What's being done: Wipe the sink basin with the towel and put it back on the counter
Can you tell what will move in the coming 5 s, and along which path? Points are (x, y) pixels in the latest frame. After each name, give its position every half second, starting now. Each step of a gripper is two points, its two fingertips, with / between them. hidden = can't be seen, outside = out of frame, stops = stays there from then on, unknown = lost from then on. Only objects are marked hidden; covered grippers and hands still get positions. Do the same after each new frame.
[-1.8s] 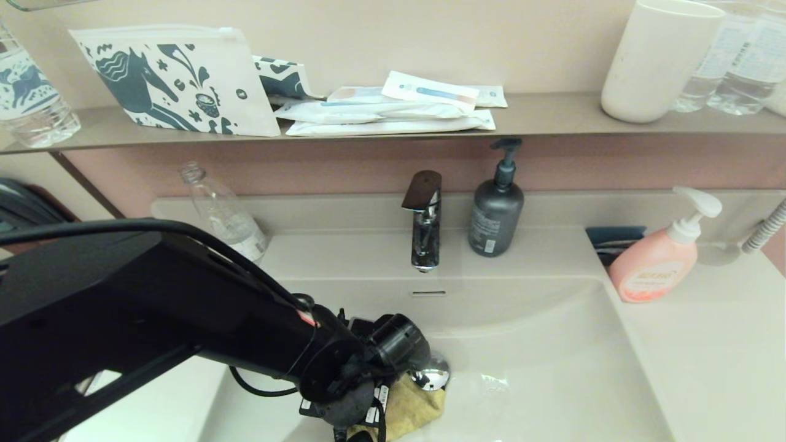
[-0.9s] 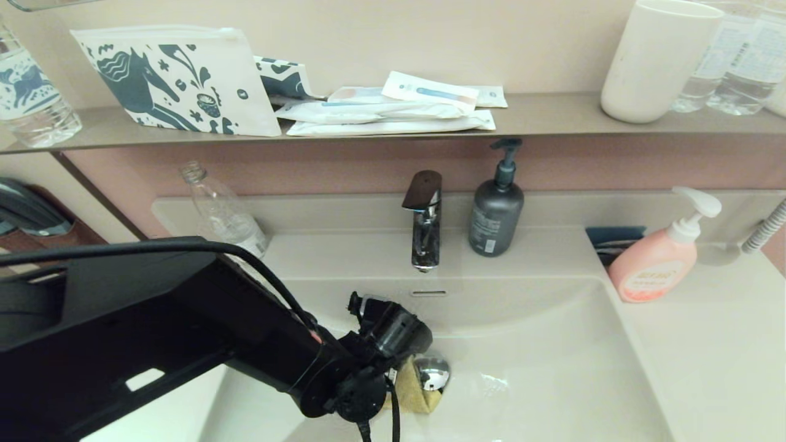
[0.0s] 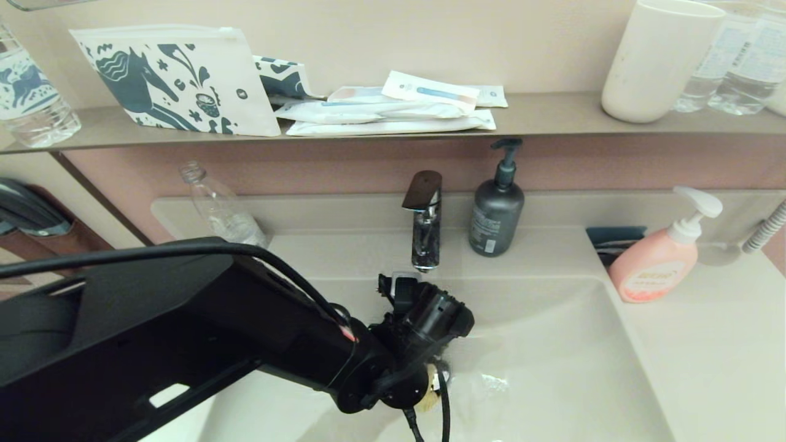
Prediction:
yellow and black towel: (415, 366) (433, 377) (432, 396) (411, 393) (397, 381) (387, 367) (386, 354) (404, 344) (421, 344) (435, 349) (452, 364)
robot's left gripper: (406, 330)/(408, 330) (445, 342)/(447, 342) (456, 393)/(459, 393) outside outside (341, 405)/(343, 405) (360, 366)/(362, 366) (381, 345)/(383, 345) (409, 350)/(411, 350) (433, 359)/(435, 359) (440, 409)/(441, 409)

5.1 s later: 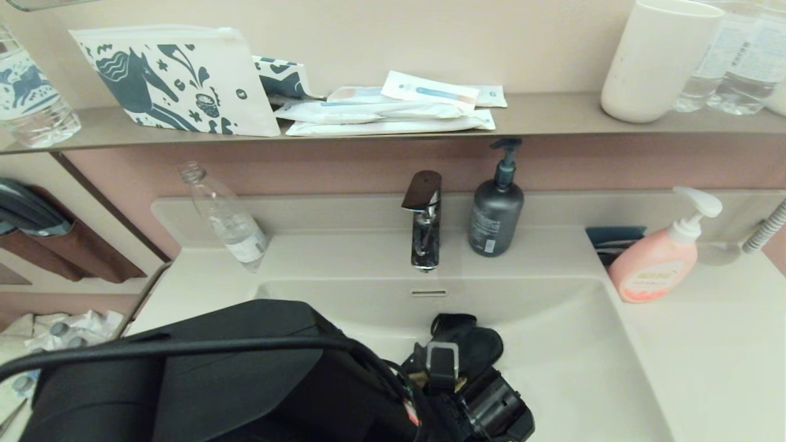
yellow and black towel: (454, 366) (442, 378) (428, 382) (420, 376) (425, 371) (434, 372) (446, 376) (463, 384) (479, 394) (487, 402) (482, 408)
robot's left gripper: (437, 415)/(439, 416) (397, 441)/(399, 441) (353, 407)/(355, 407) (358, 364)/(359, 364) (385, 346)/(387, 346) (400, 350)/(402, 350) (424, 350)/(426, 350) (443, 356)/(444, 356) (466, 369)/(467, 370) (467, 415)/(469, 415) outside

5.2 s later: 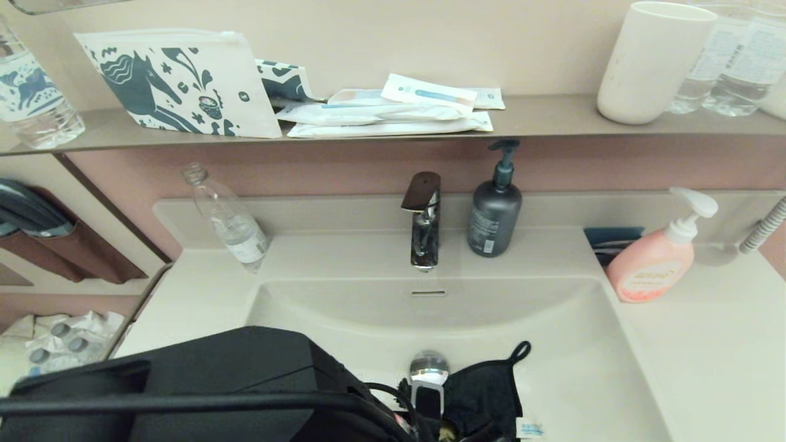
yellow and black towel: (473, 411) (446, 413) (405, 415) (348, 414) (317, 412) (317, 412) (320, 408) (322, 394) (324, 378) (325, 361) (328, 350)
robot's left gripper: outside outside (319, 420)/(321, 422) (268, 402)/(270, 403) (226, 420)/(228, 422) (238, 438)/(240, 440) (240, 429)/(242, 430) (244, 381)/(246, 383) (251, 343)/(253, 344) (258, 318)/(259, 320) (275, 301)/(277, 302)

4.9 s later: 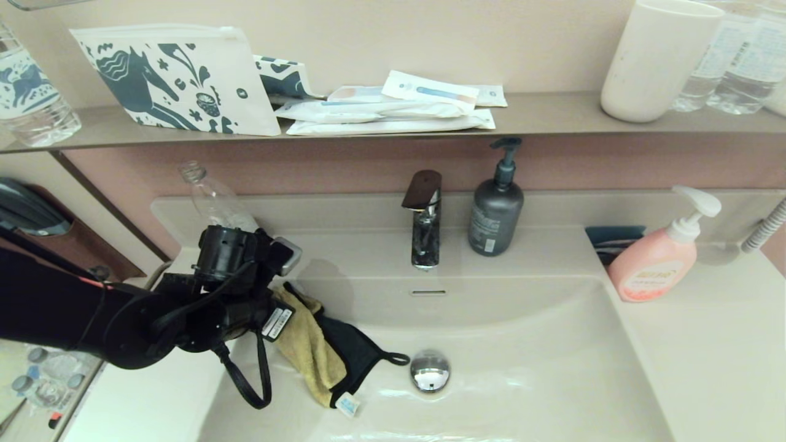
yellow and black towel: (327, 349) (330, 353) (336, 351) (350, 344) (367, 340) (385, 336) (410, 335) (428, 331) (444, 330) (462, 327) (485, 322)
robot's left gripper: (269, 301)/(271, 302) (286, 321)/(288, 322) (304, 316)/(306, 317) (340, 307)/(342, 307) (364, 299)/(366, 299) (385, 291)/(387, 291) (413, 284)/(415, 284) (434, 279)/(436, 279) (447, 281)/(449, 281) (460, 279)/(462, 279) (484, 273)/(486, 273)

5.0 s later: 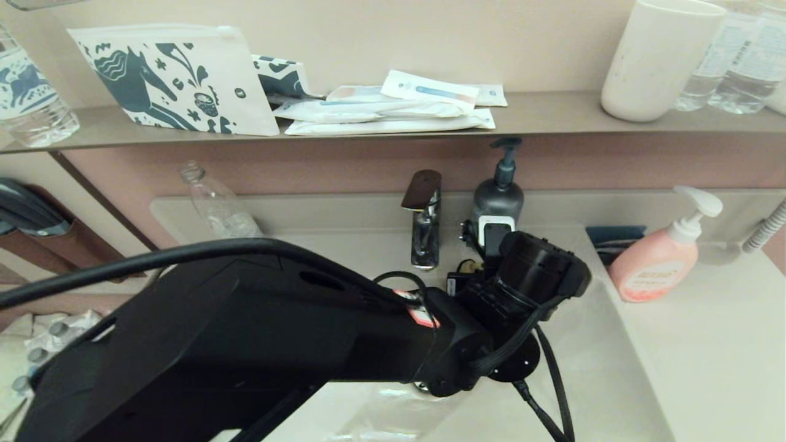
yellow and black towel: (485, 322) (512, 319) (513, 328) (501, 330) (479, 327) (455, 328) (430, 329) (394, 325) (355, 311) (323, 283) (301, 264)
robot's left gripper: (484, 273)/(486, 273) (506, 268)/(508, 268) (520, 282)/(522, 282) (469, 304)/(471, 304) (438, 294)/(440, 294) (415, 295)/(417, 295) (386, 298)/(388, 298) (346, 293)/(348, 294) (299, 282)/(301, 282) (255, 231)/(258, 231) (281, 206)/(283, 206)

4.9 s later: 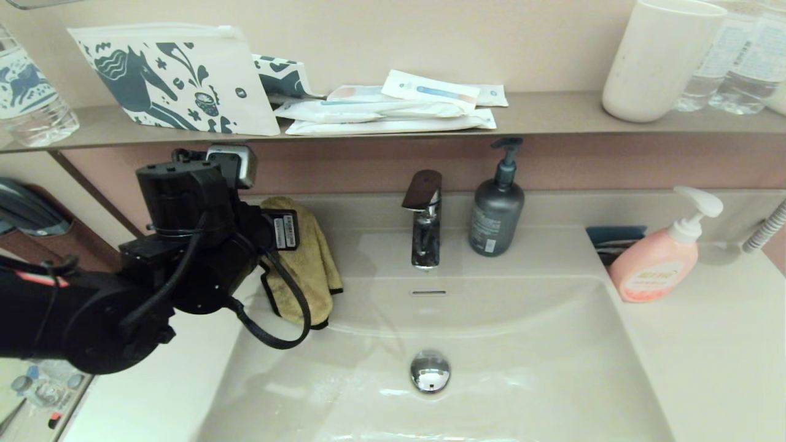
yellow and black towel: (298, 263) (306, 267) (312, 273) (316, 272) (324, 269) (339, 268) (349, 268) (356, 268) (364, 268) (345, 270) (316, 272)
robot's left gripper: (272, 209)/(275, 209) (298, 220)/(300, 220) (310, 246)/(312, 246) (313, 248)/(315, 248) (327, 257)/(329, 257) (348, 260)/(350, 260) (368, 258)/(370, 258) (383, 253)/(385, 253) (383, 256)/(385, 256) (341, 257)/(342, 257) (311, 257)/(313, 257)

